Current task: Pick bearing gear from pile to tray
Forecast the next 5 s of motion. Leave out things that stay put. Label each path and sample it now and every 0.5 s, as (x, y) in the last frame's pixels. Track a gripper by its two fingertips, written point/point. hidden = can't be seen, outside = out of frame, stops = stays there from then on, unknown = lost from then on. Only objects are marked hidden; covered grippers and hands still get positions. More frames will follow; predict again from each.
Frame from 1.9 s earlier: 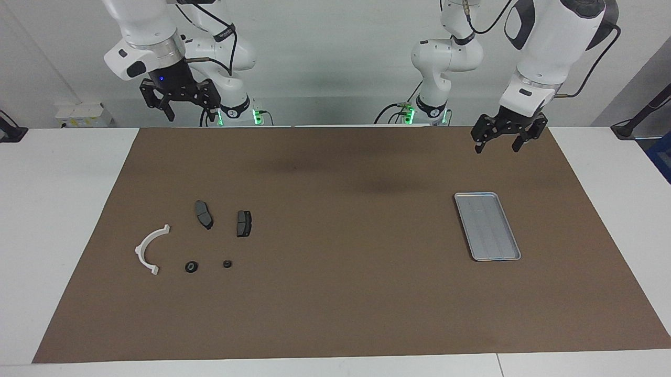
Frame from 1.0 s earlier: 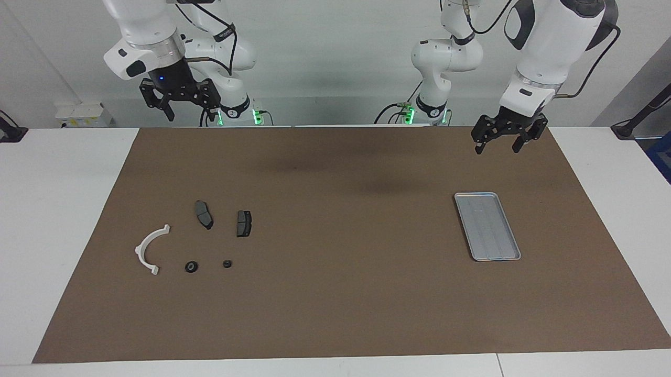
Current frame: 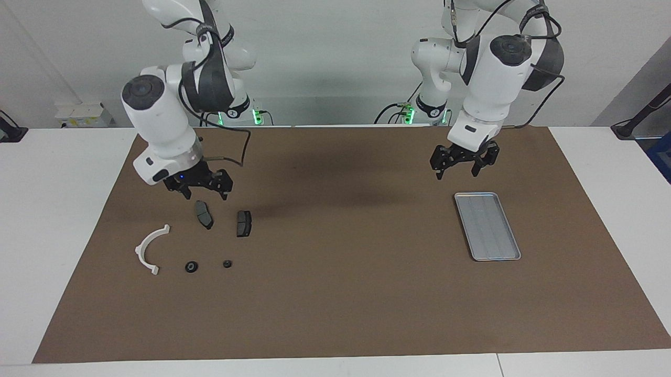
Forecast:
small black bearing gear: (228, 264) (228, 264) (228, 264) (228, 264) (230, 258) (257, 223) (335, 199) (351, 205) (359, 209) stops
robot's left gripper: (441, 177)/(473, 174) (417, 192)/(450, 188) (418, 193)/(451, 188) (418, 193)/(450, 189) (418, 194)/(450, 190) (417, 196)/(448, 191) (399, 193)/(430, 188) (459, 199)/(492, 194) (457, 199)/(491, 195) (454, 199)/(488, 195) (418, 199)/(450, 197)
robot's right gripper: (190, 196)/(223, 197) (207, 242)/(236, 248) (212, 260)/(240, 268) (220, 265)/(233, 269) (220, 262)/(227, 265) (245, 217)/(253, 220) (327, 196)/(334, 200) (350, 201)/(356, 205) (354, 211)/(360, 214) (344, 208)/(360, 217) (265, 215)/(294, 228)

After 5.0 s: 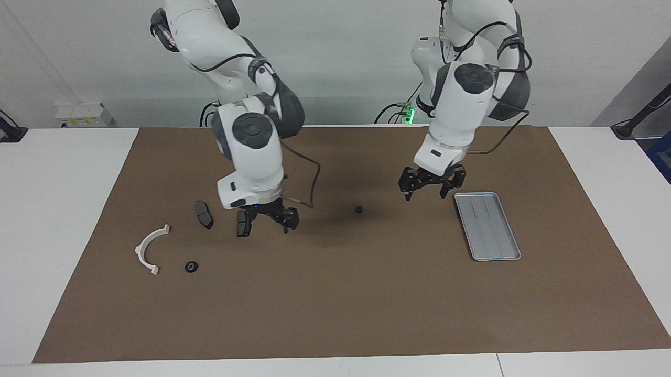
small black bearing gear: (359, 209) (359, 209) (359, 209) (359, 209) (359, 209) (359, 210) (465, 204) (496, 201) (487, 198) (485, 201) (480, 207)
larger black bearing gear: (191, 267) (191, 267) (191, 267) (191, 267) (192, 267) (202, 250) (238, 220) (341, 193) (370, 203) (370, 208) (367, 209)
robot's left gripper: (411, 199)/(443, 196) (357, 201)/(386, 198) (351, 213)/(378, 209) (345, 208)/(371, 205) (346, 211)/(371, 207) (356, 213)/(363, 212) (459, 207)/(467, 206) (499, 202)/(506, 202) (484, 200)/(492, 200) (484, 204)/(492, 204) (479, 209)/(486, 209)
robot's right gripper: (257, 218)/(286, 230) (190, 249)/(219, 257) (181, 263)/(210, 270) (179, 266)/(205, 271) (185, 268)/(196, 270) (191, 253)/(202, 255) (225, 218)/(237, 221) (333, 191)/(343, 196) (363, 202)/(371, 207) (363, 210)/(371, 215) (345, 210)/(363, 224)

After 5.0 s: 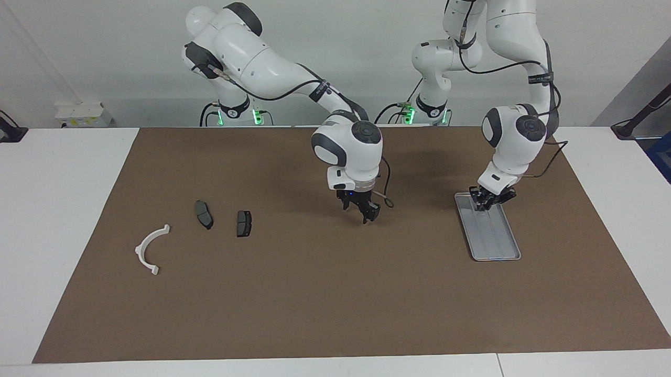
larger black bearing gear: (367, 209) (367, 209) (367, 209) (367, 209) (367, 209) (369, 210) (378, 213) (410, 216) (505, 219) (497, 228) (491, 232)
robot's left gripper: (480, 208)/(487, 208) (477, 210)/(484, 210) (471, 204)/(498, 204) (382, 204)/(410, 200) (360, 211)/(386, 207) (359, 214)/(383, 211) (365, 216)/(376, 215) (413, 221)/(423, 219) (508, 222)/(518, 222) (491, 236)/(501, 236) (488, 237)/(498, 238)
robot's right gripper: (348, 210)/(365, 222) (296, 212)/(322, 228) (227, 227)/(258, 235) (194, 234)/(228, 236) (161, 219)/(198, 220) (155, 168)/(193, 169) (161, 137)/(199, 138) (163, 135)/(200, 136) (170, 134)/(207, 134) (168, 136)/(205, 136) (166, 138)/(203, 138)

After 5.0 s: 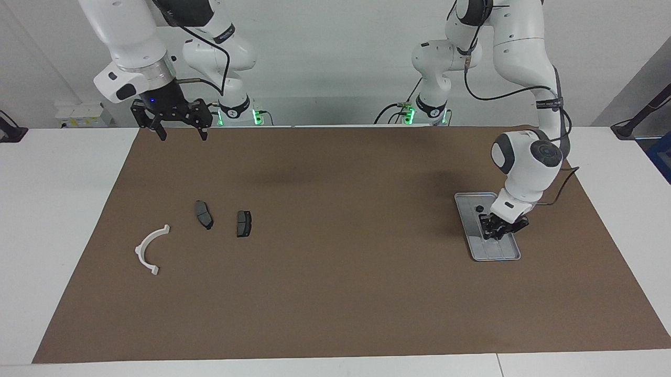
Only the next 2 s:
robot's left gripper: (488, 237)/(498, 238) (477, 235)/(505, 235) (530, 207)/(563, 202) (520, 144)/(552, 138) (512, 138)/(546, 134)

